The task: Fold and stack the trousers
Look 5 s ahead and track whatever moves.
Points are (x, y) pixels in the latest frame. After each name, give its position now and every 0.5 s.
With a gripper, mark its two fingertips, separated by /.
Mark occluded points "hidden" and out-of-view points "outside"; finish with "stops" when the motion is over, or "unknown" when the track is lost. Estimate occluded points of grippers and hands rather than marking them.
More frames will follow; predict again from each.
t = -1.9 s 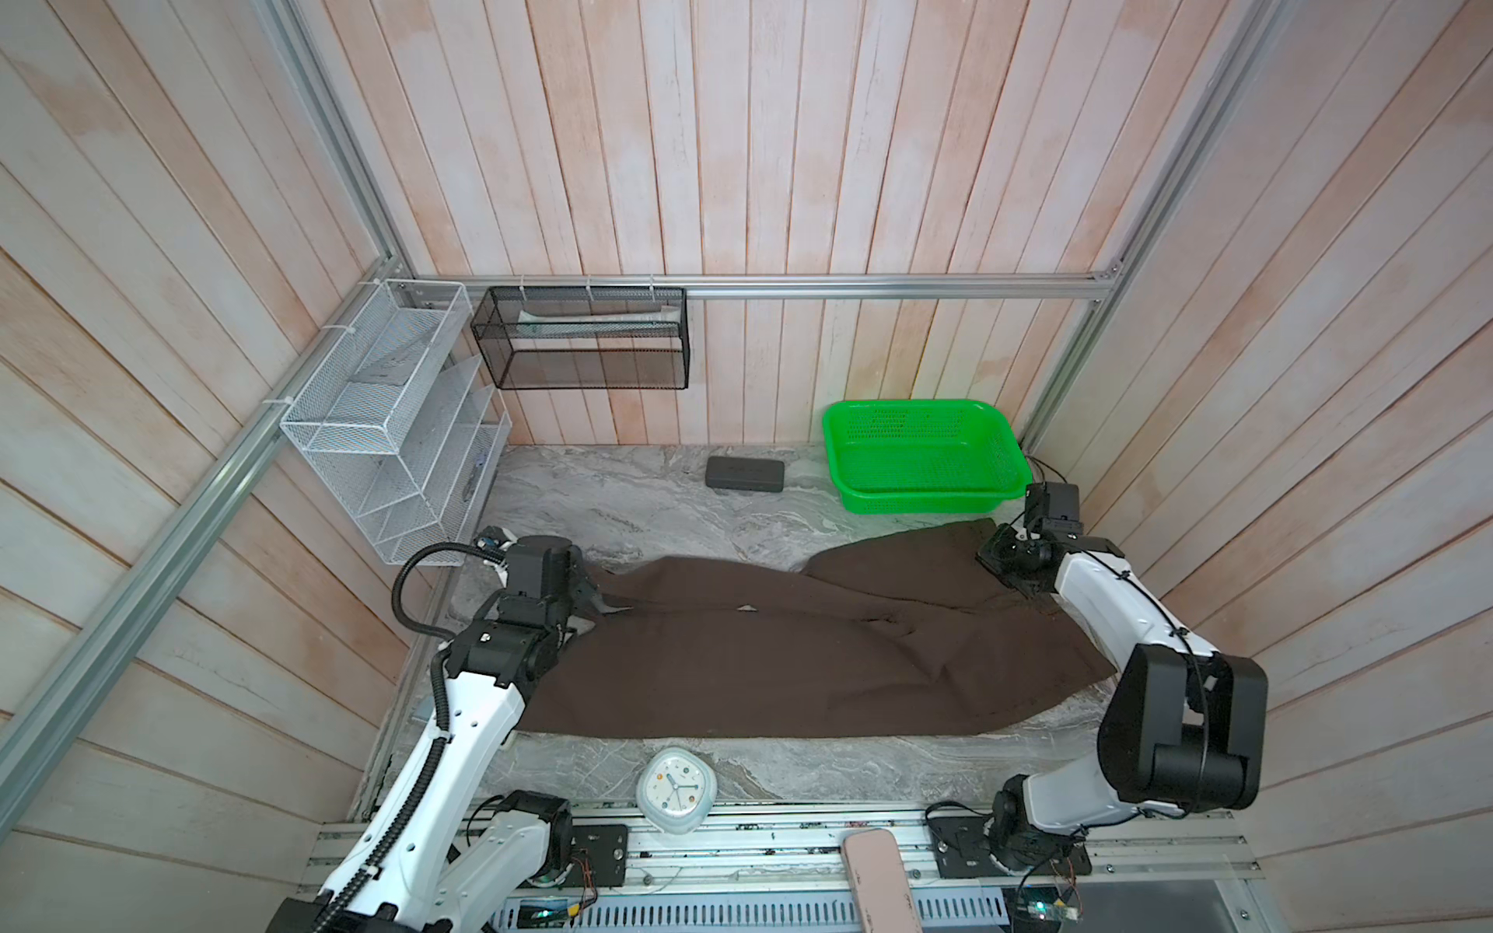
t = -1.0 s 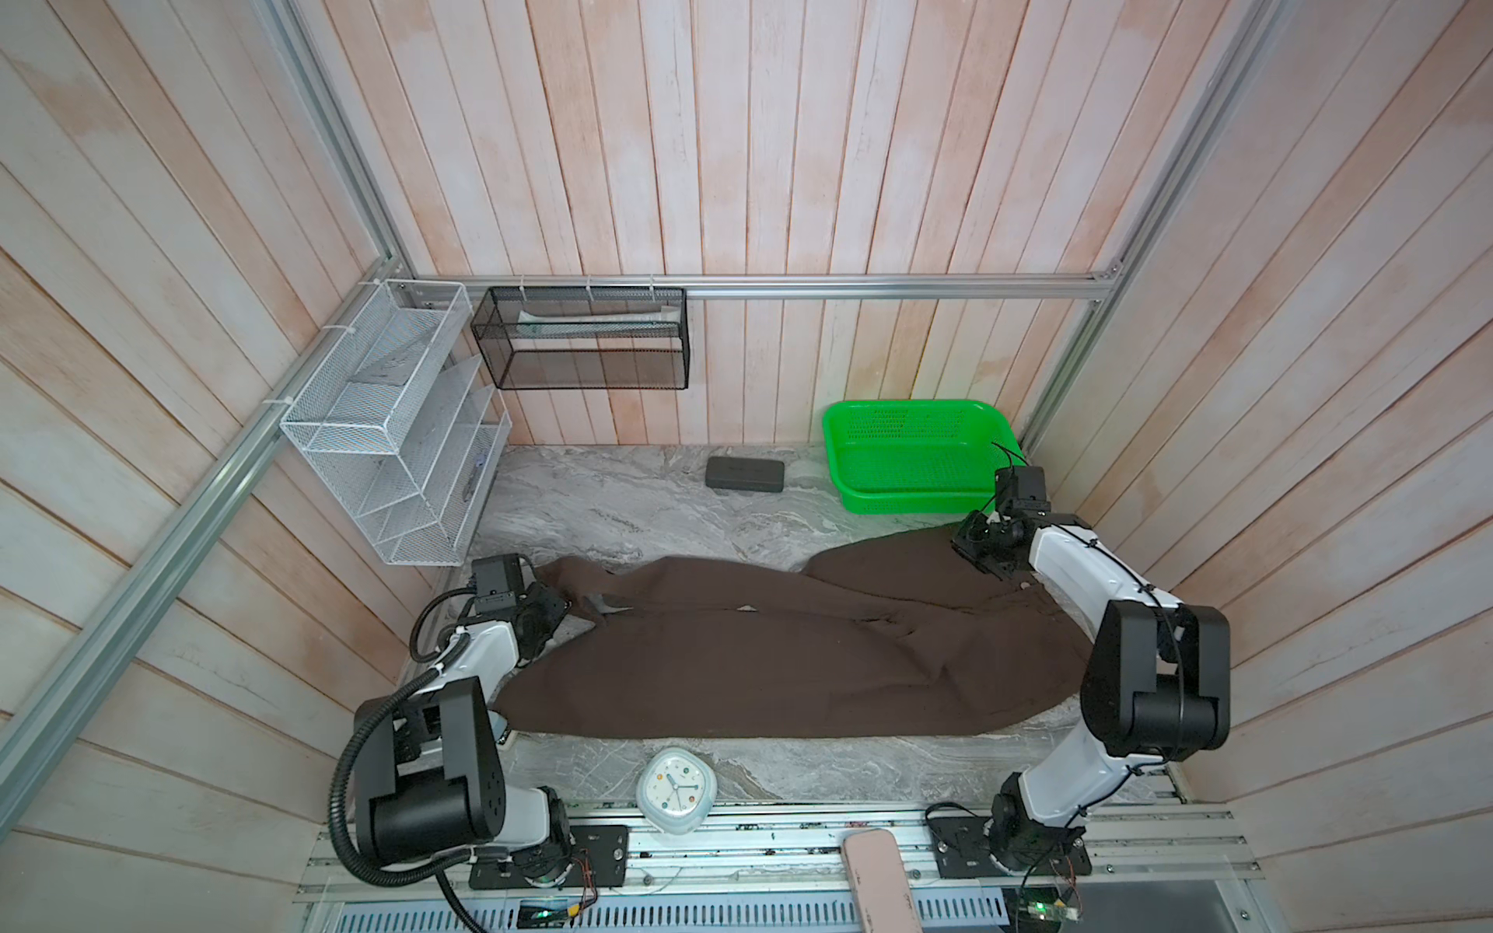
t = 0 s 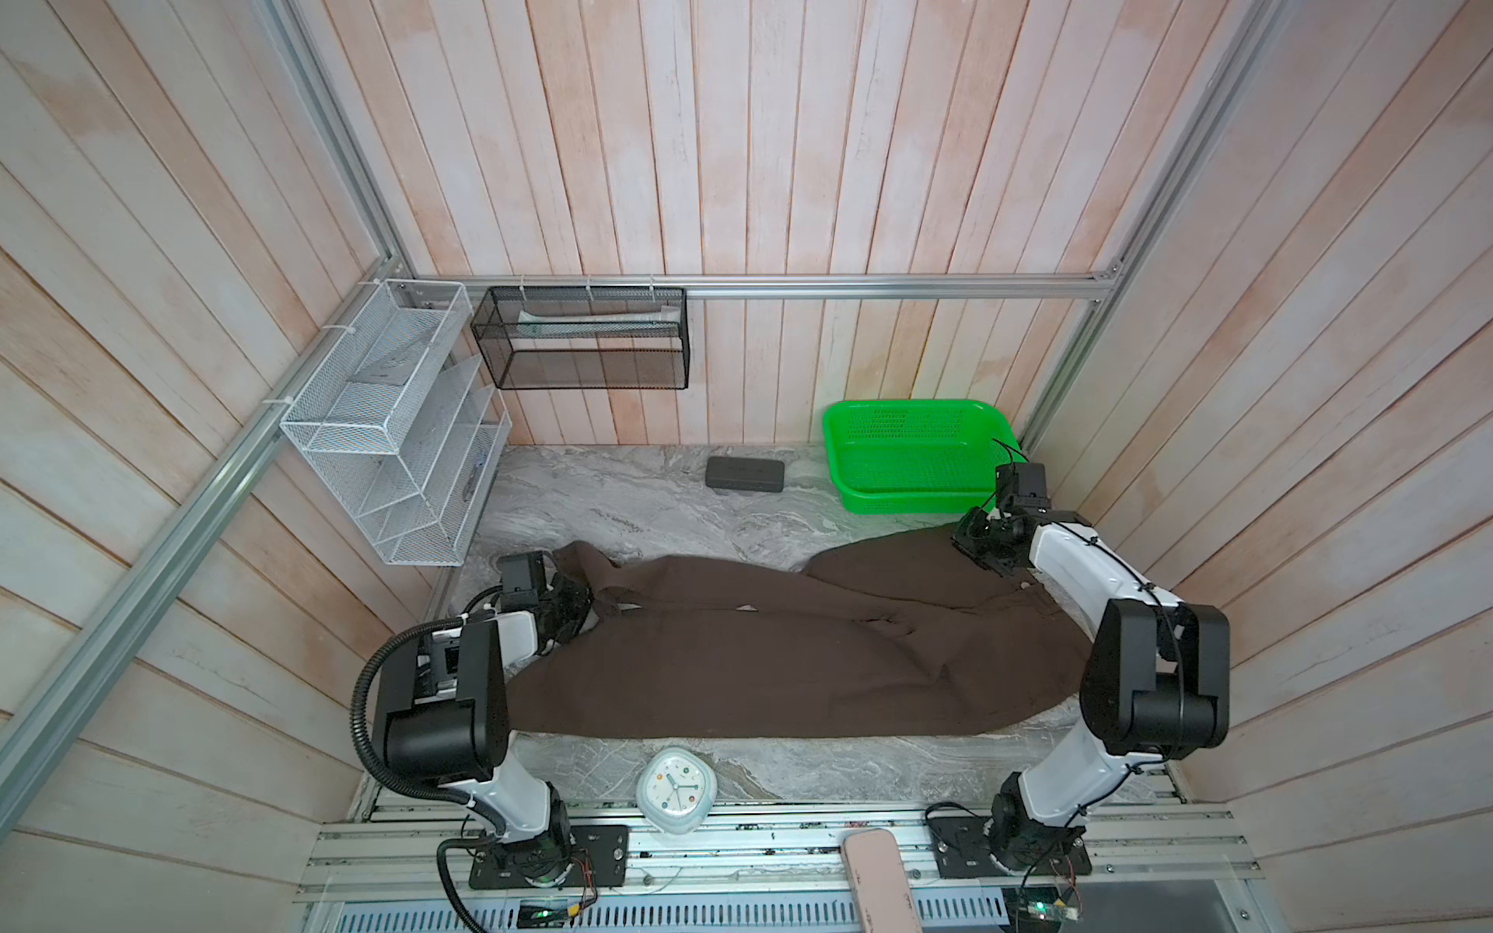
robot's left gripper: (590, 600)/(593, 594) (512, 570)/(512, 570) (497, 593)/(498, 592) (506, 577)/(506, 577) (515, 575)/(516, 574) (510, 584)/(511, 582) (493, 595)/(518, 569) (495, 617)/(523, 592) (527, 613)/(554, 588) (572, 566)/(605, 546) (548, 592)/(582, 570)
robot's right gripper: (959, 543)/(966, 548) (957, 550)/(965, 556) (953, 568)/(960, 573) (1025, 583)/(1032, 590) (994, 558)/(1009, 571) (965, 550)/(976, 559) (986, 564)/(997, 573) stops

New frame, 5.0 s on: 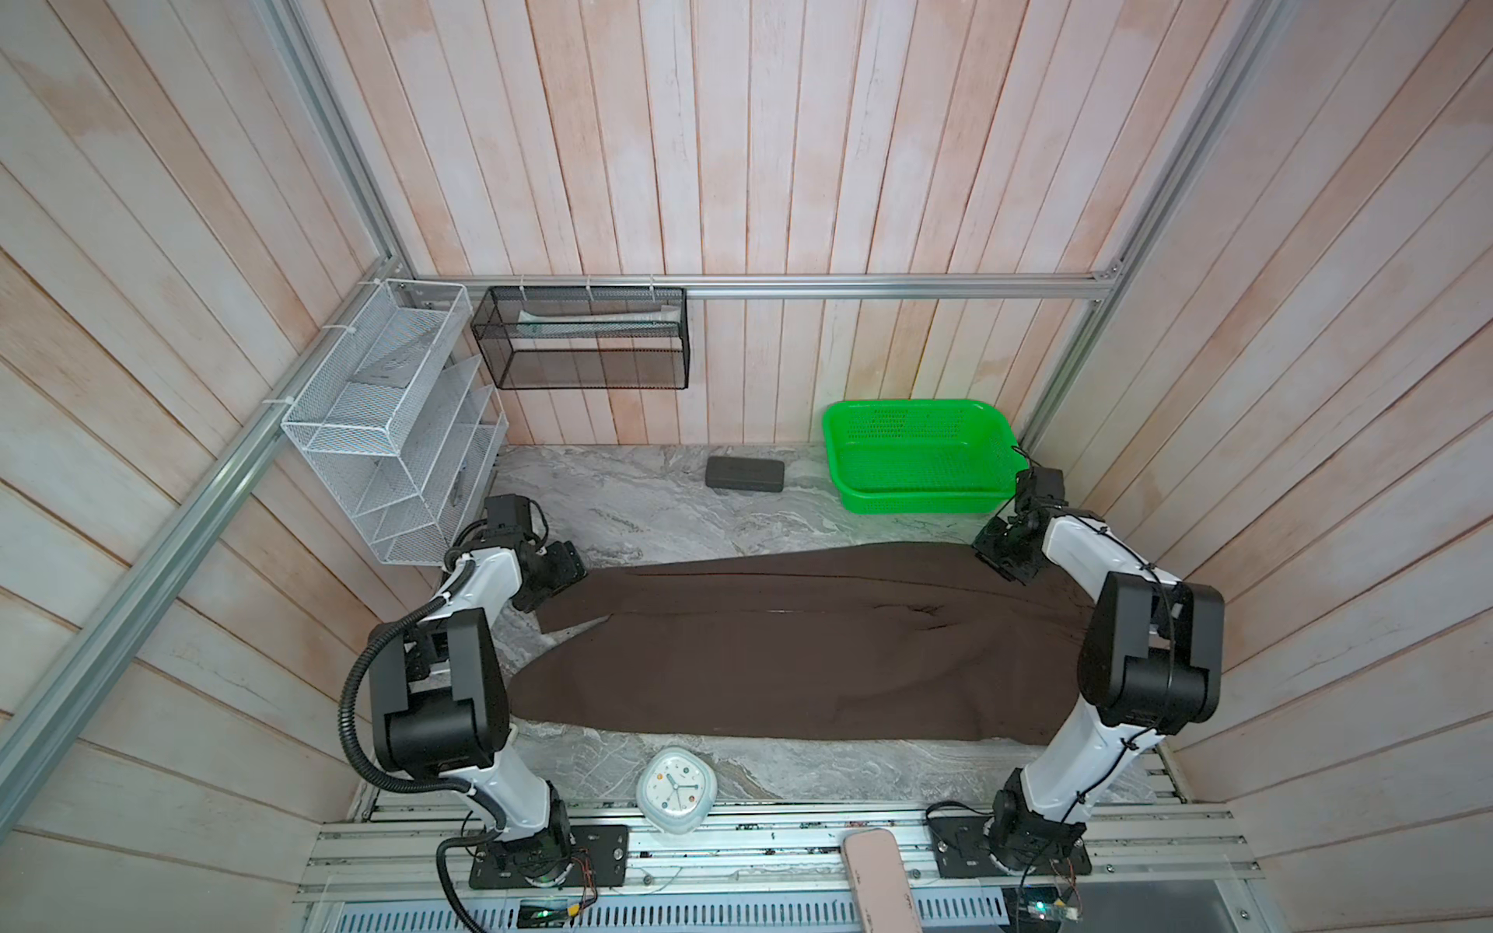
brown trousers: (831, 646) (831, 646) (831, 646) (835, 644) (858, 651) (858, 661) (858, 665) (858, 665) (858, 665) (856, 662) (844, 651)
robot's left gripper: (548, 592)/(582, 570) (533, 604)/(569, 582) (532, 606)/(563, 586) (594, 557)/(596, 556) (787, 619)/(789, 621) (770, 653)/(802, 682) (767, 694)/(804, 709) (764, 755)/(799, 759) (777, 776)/(796, 778) (778, 769)/(779, 769) (666, 531)/(666, 531)

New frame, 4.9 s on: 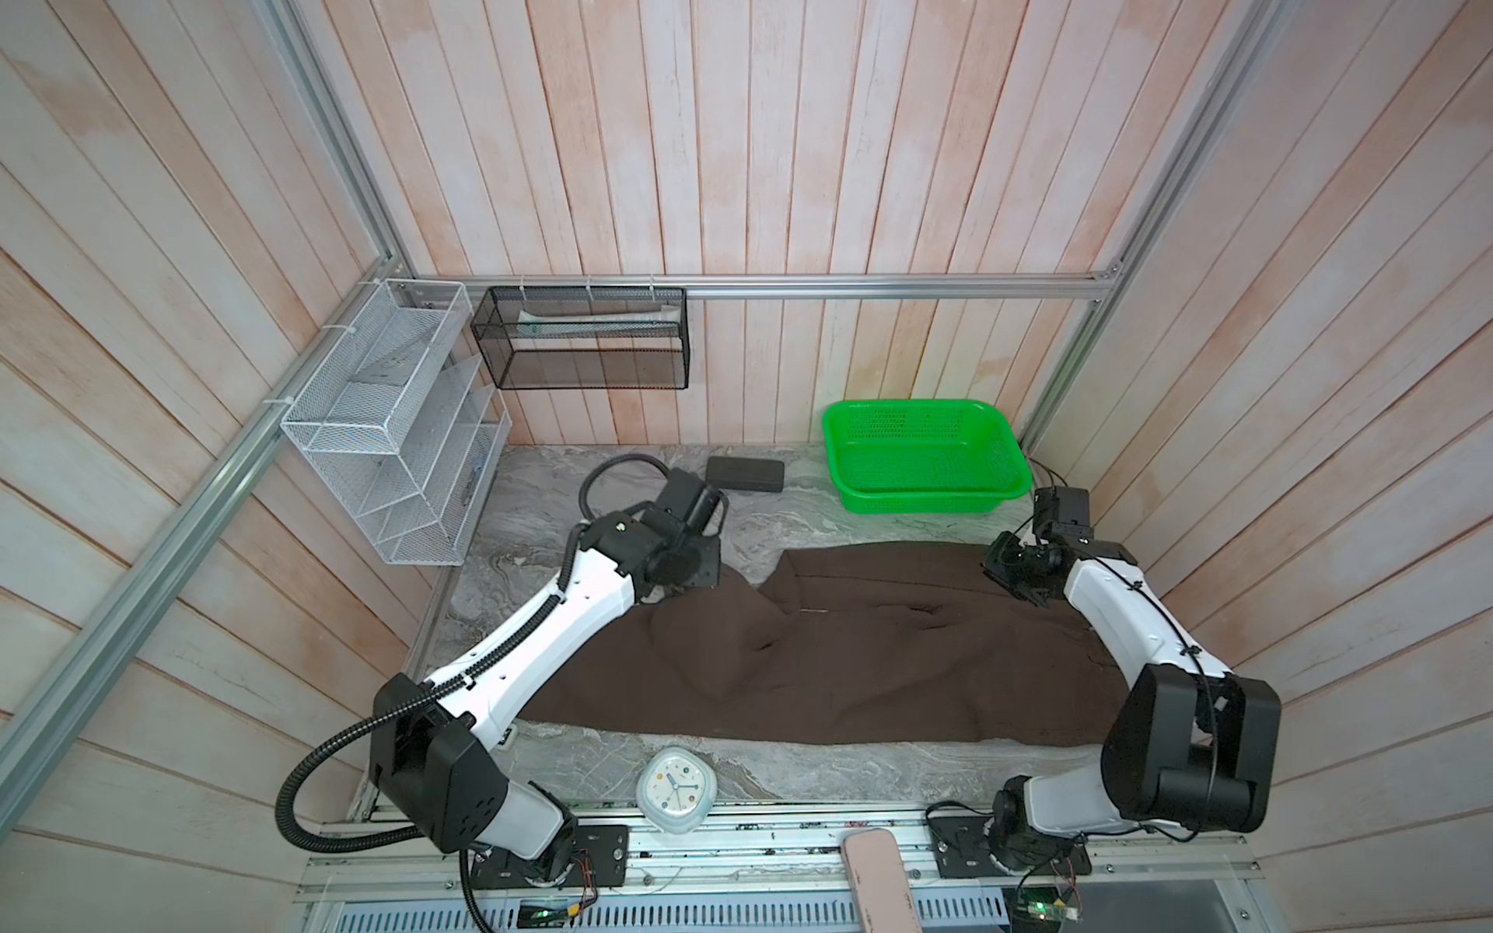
brown trousers: (847, 653) (833, 642) (821, 632) (821, 632) (824, 629) (826, 627) stops
robot's left gripper: (698, 564)/(698, 564) (593, 495)/(594, 495) (558, 476)/(558, 476) (571, 481)/(571, 481) (571, 481)/(584, 484) (549, 486)/(582, 488) (533, 544)/(564, 532) (561, 545)/(582, 534) (584, 515)/(585, 515) (700, 443)/(701, 443) (721, 501)/(747, 496)

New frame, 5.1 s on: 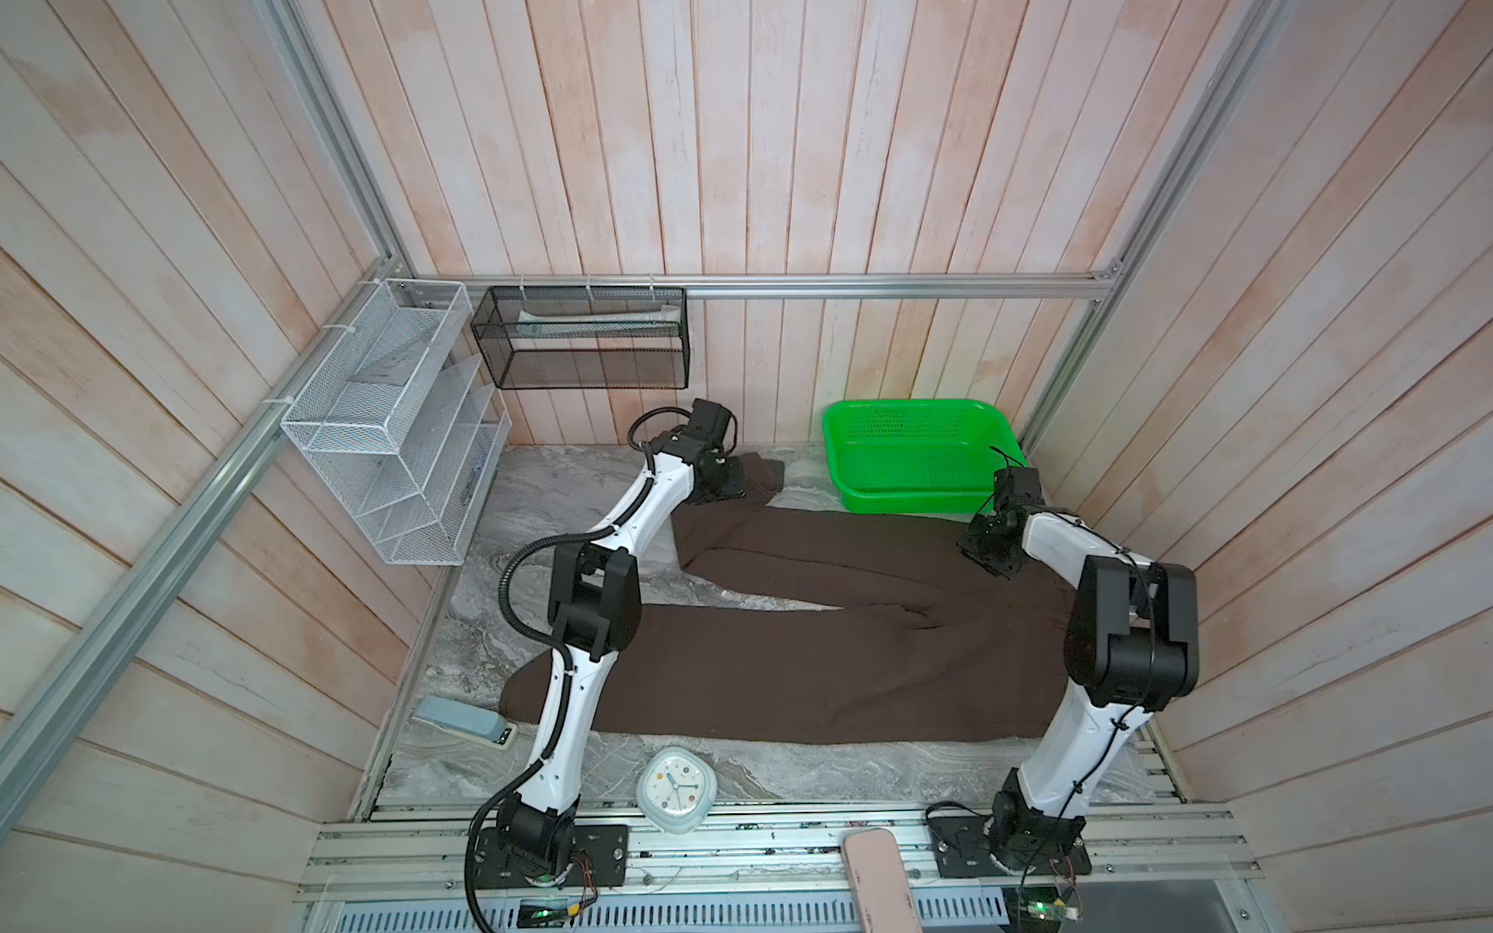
robot's left gripper: (715, 492)/(741, 488) (724, 472)/(749, 469) (730, 481)/(757, 480) (740, 487)/(755, 486) (735, 487)/(738, 487) (597, 481)/(599, 480) (540, 517)/(543, 515) (532, 572)/(553, 556) (572, 524)/(589, 514) (578, 541)/(596, 531) (585, 541)/(612, 528)

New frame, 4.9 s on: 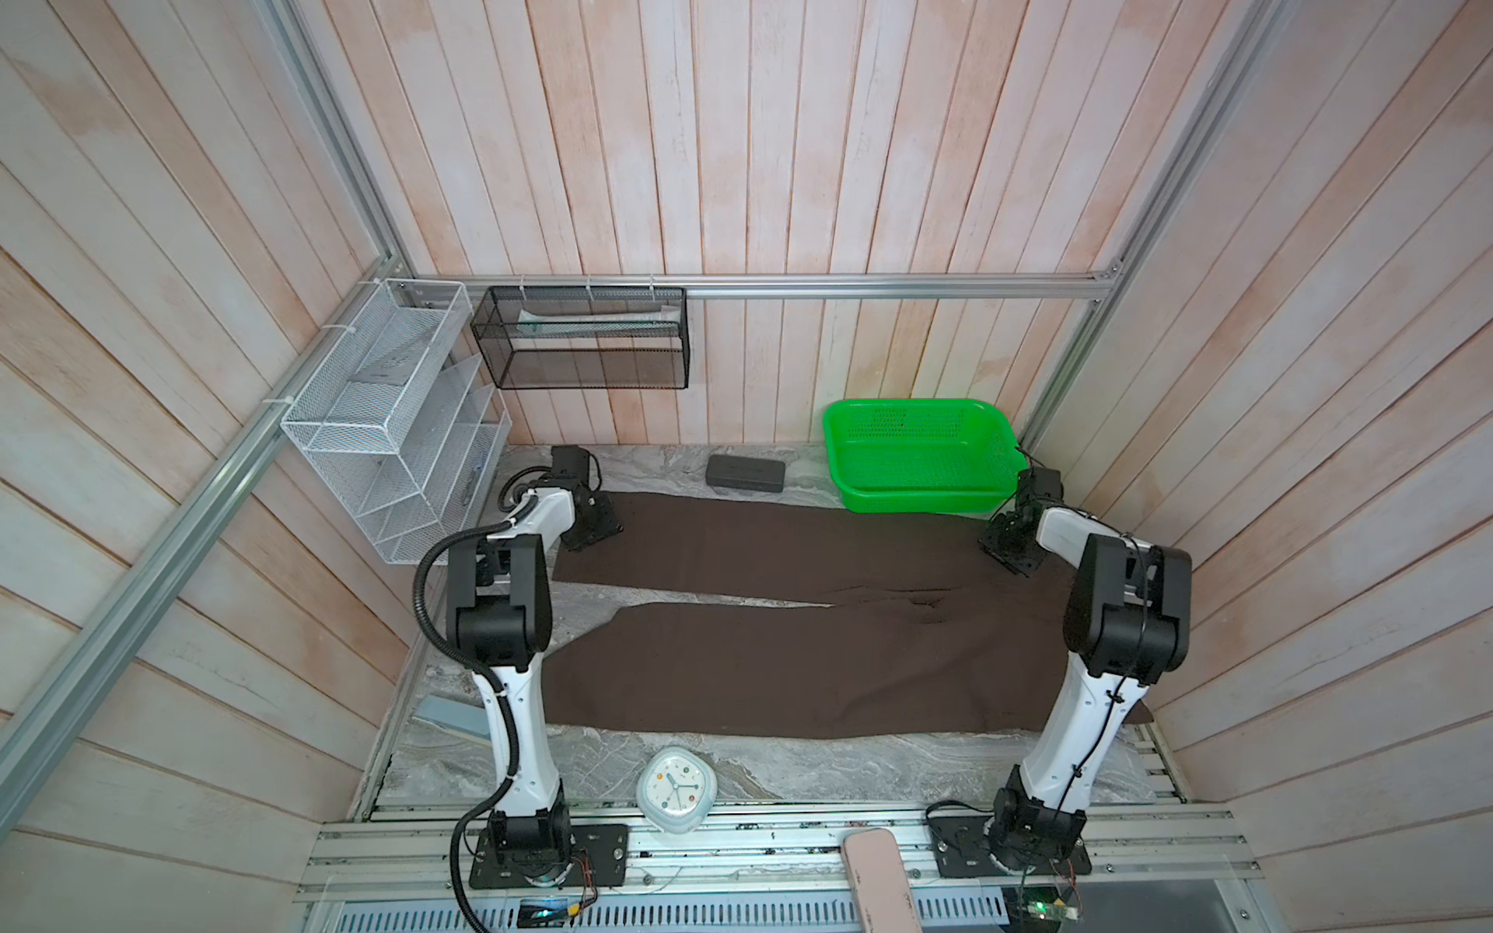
robot's left gripper: (591, 538)/(616, 526) (557, 602)/(595, 582) (588, 648)/(614, 636) (649, 642)/(649, 642) (752, 705)/(778, 704) (709, 643)/(746, 640) (697, 689)/(734, 693) (691, 709)/(731, 715) (739, 669)/(774, 681) (752, 689)/(768, 696) (745, 683)/(757, 689)
robot's right gripper: (989, 550)/(1002, 559) (942, 545)/(965, 557) (926, 573)/(950, 584) stops

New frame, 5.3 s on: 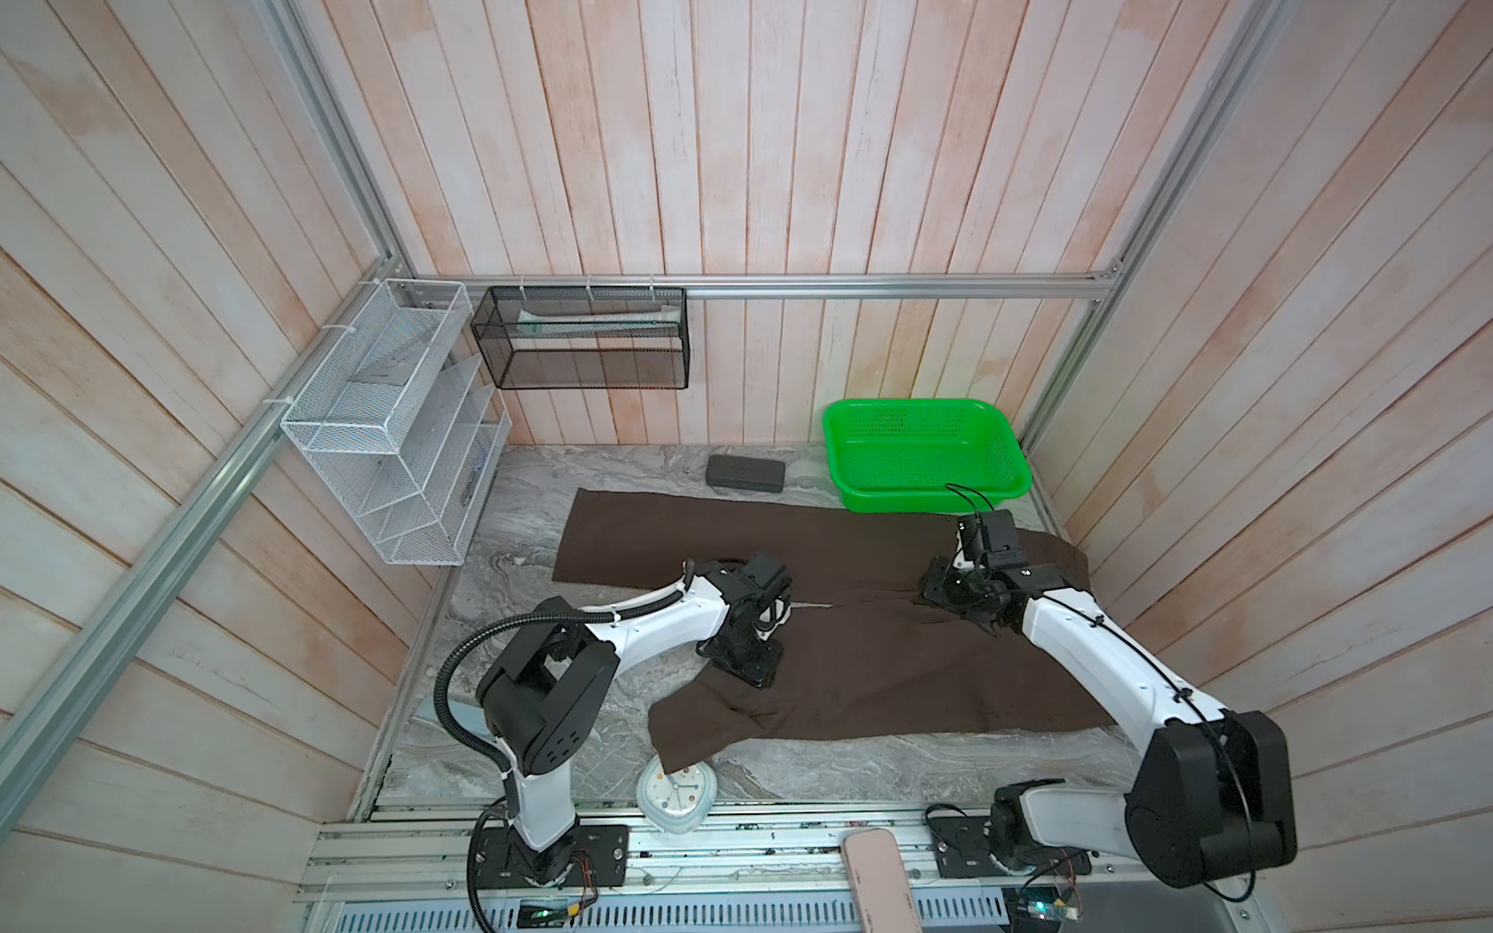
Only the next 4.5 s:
brown trousers: (847, 618) (847, 618) (845, 617) (829, 614) (807, 611) (807, 611) (807, 611) (809, 610) (814, 609) (826, 609)
robot's left gripper: (747, 673)/(770, 685) (760, 675)/(776, 684) (758, 681)/(758, 681) (641, 608)/(641, 608) (599, 584)/(602, 584) (566, 615)/(598, 617) (557, 644)/(590, 640) (583, 646)/(597, 643) (656, 571)/(657, 571) (777, 638)/(815, 649)

